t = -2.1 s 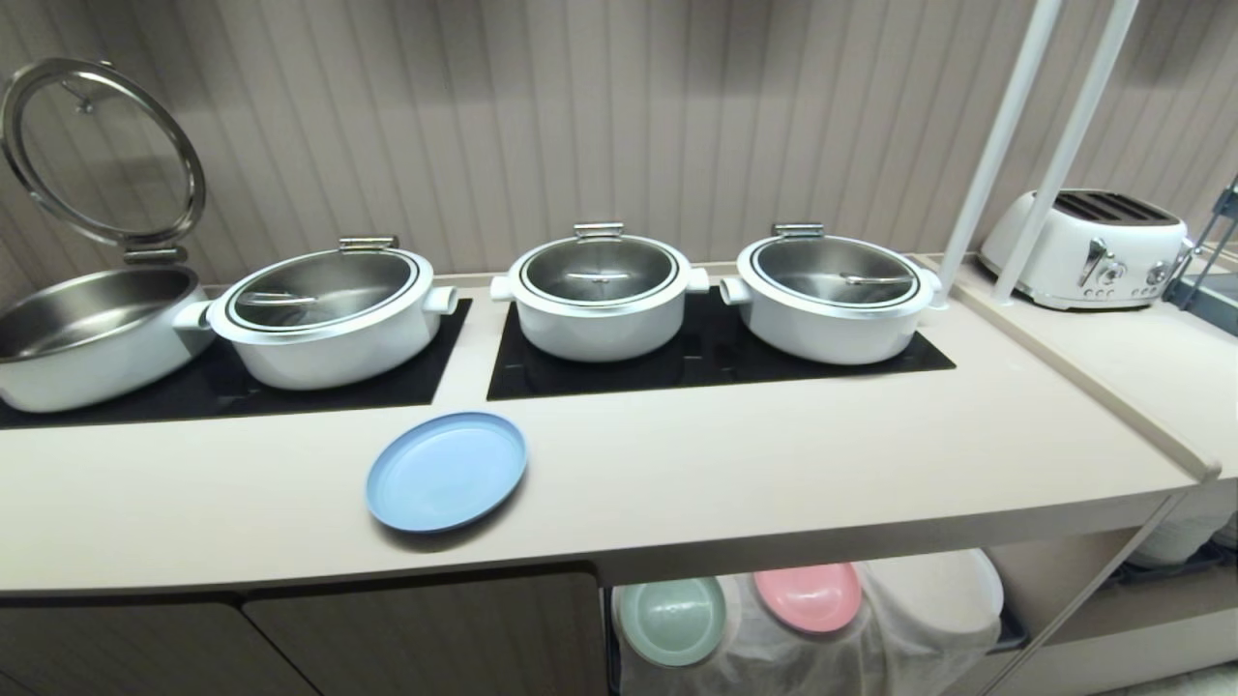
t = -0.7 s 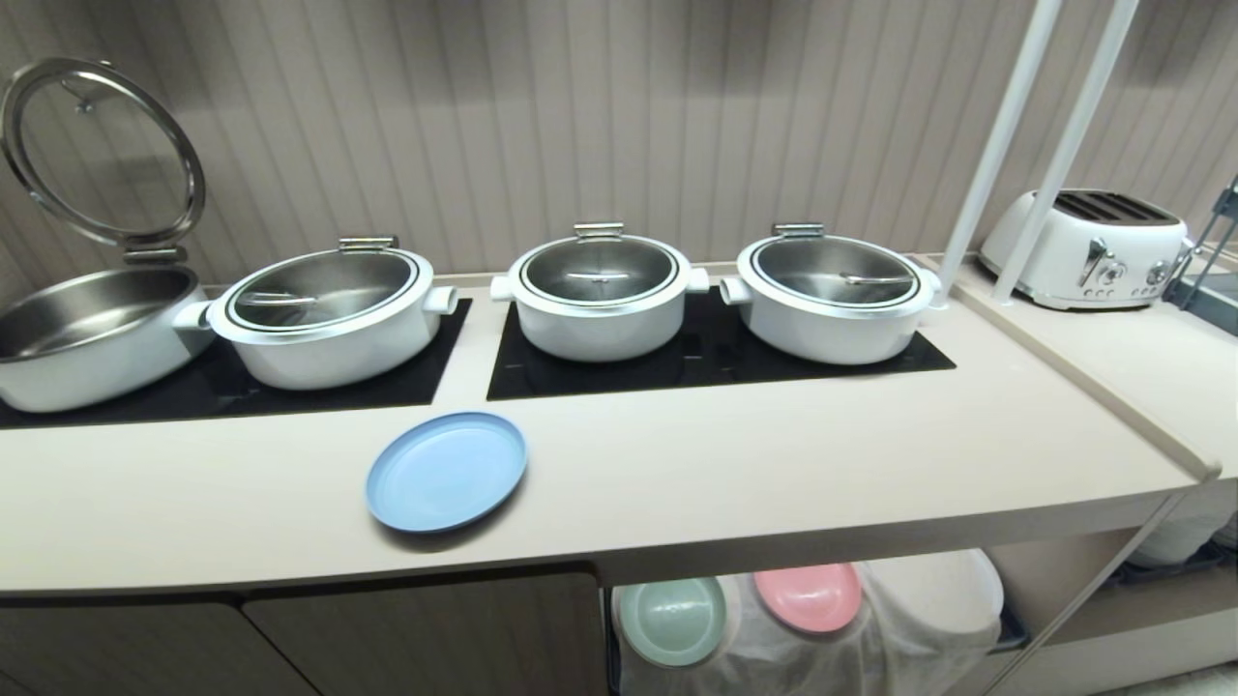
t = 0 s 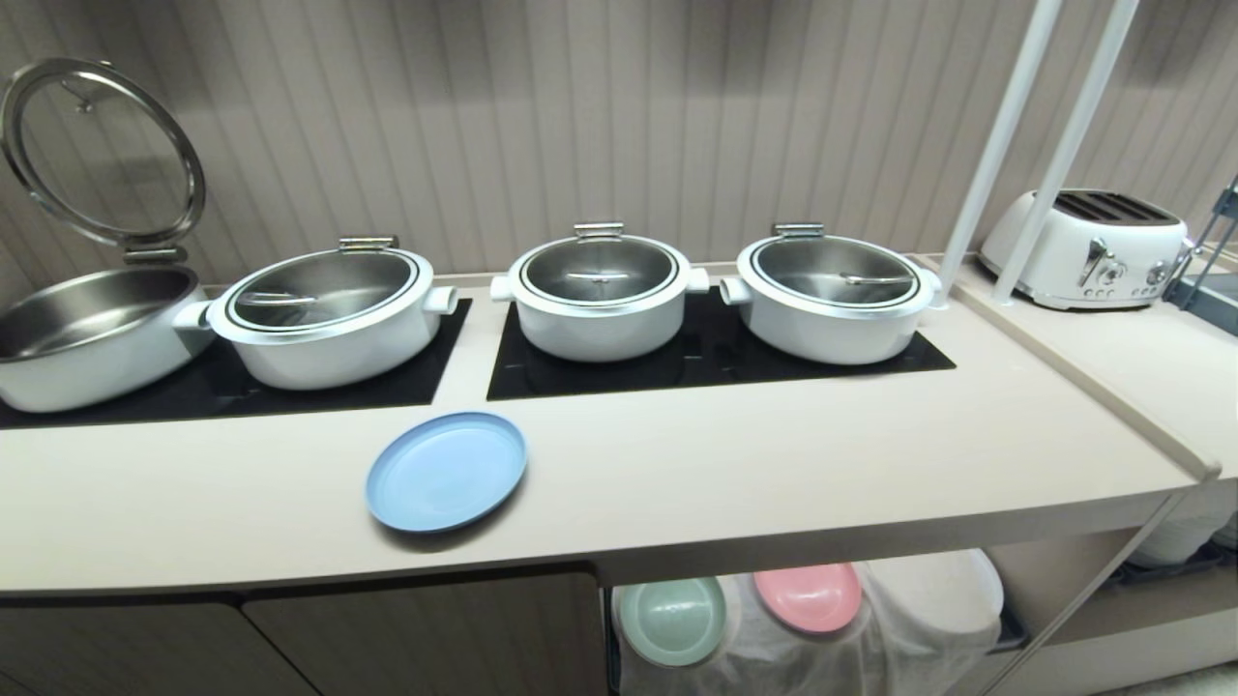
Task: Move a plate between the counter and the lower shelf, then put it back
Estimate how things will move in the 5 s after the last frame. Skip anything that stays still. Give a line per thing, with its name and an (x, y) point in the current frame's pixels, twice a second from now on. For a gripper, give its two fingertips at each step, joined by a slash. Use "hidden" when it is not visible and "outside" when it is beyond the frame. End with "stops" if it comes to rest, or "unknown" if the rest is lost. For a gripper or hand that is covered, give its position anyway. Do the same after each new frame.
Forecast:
robot's left gripper: outside outside outside outside (63, 611)/(67, 611) (130, 557)/(134, 556) (203, 580)/(207, 579) (272, 547)/(275, 546) (325, 507)/(328, 507) (348, 479)/(351, 478) (352, 459)/(357, 458)

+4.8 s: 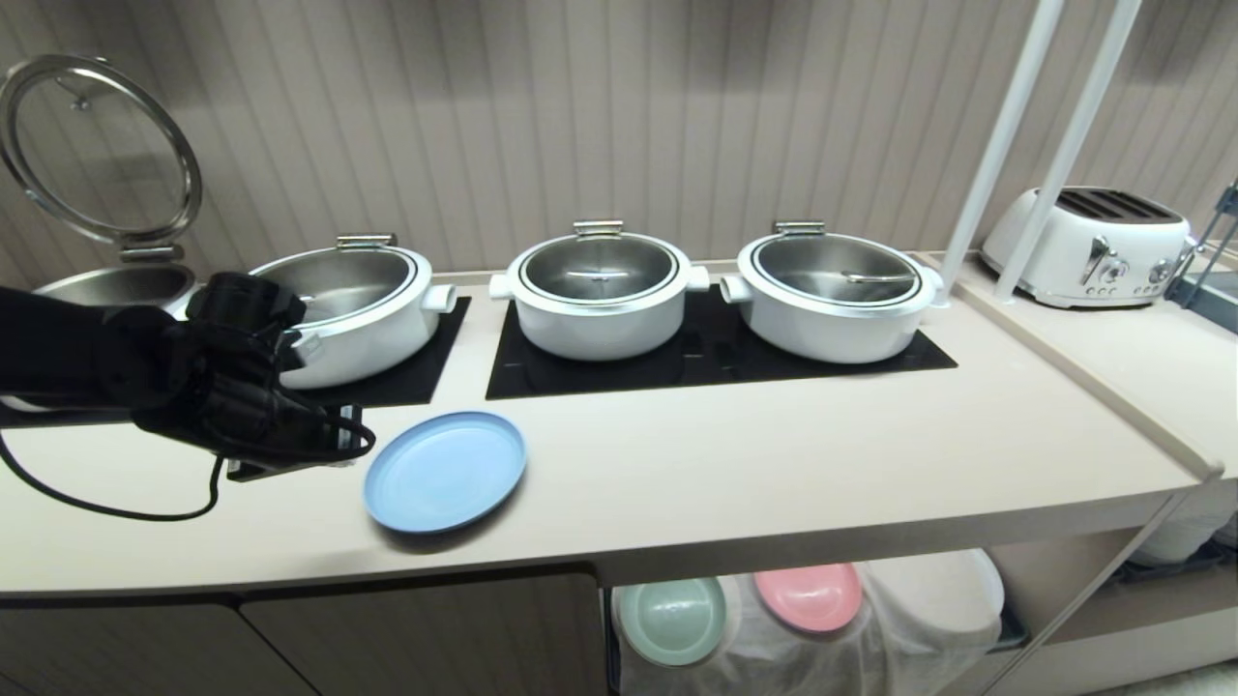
robot's left gripper: (349, 462)/(352, 461) (339, 463)/(379, 455) (327, 472)/(398, 457) (327, 477)/(408, 461) (333, 470)/(414, 454) (315, 483)/(398, 472) (329, 496)/(410, 485) (344, 485)/(422, 475) (345, 487)/(423, 477) (346, 491)/(423, 481) (365, 491)/(404, 486)

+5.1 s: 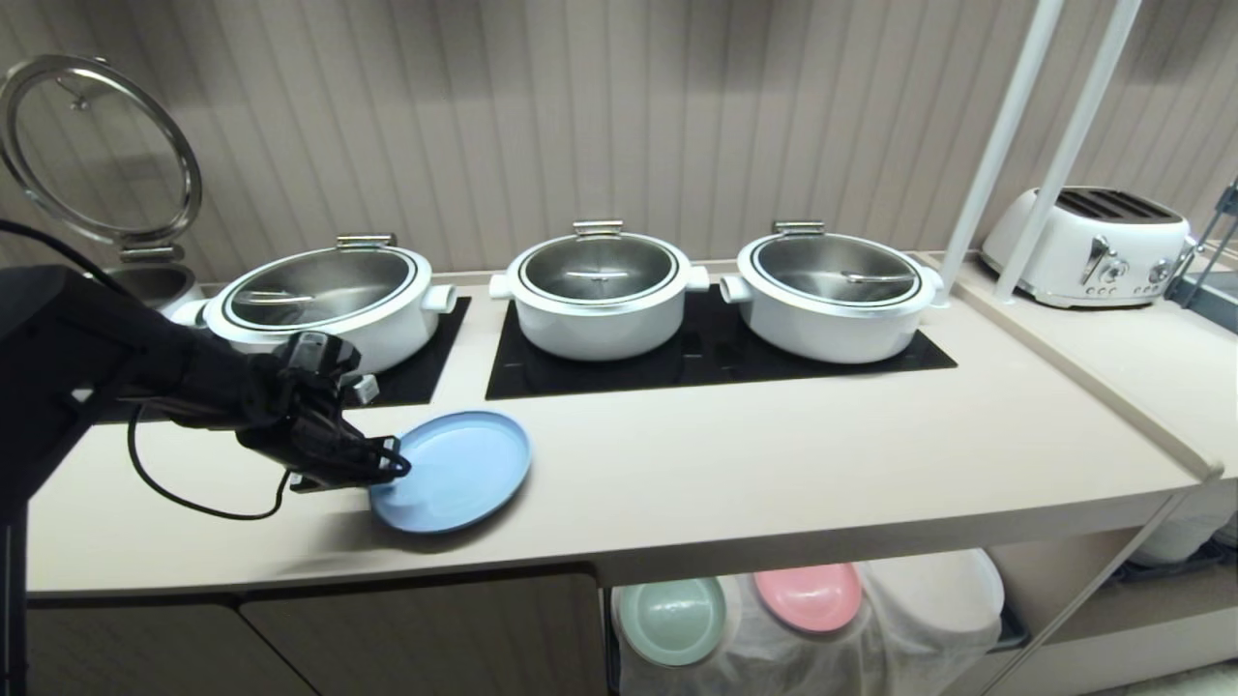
blue plate: (451, 472) (449, 481) (447, 489) (441, 506) (432, 527) (417, 541) (394, 560) (373, 604) (365, 643) (364, 671) (368, 687)
robot's left gripper: (376, 488)/(390, 486) (377, 489)/(383, 488) (372, 492)/(378, 491) (358, 510)/(364, 509) (344, 529)/(349, 527) (323, 549)/(329, 547) (292, 576)/(298, 573) (262, 623)/(268, 620) outside outside outside

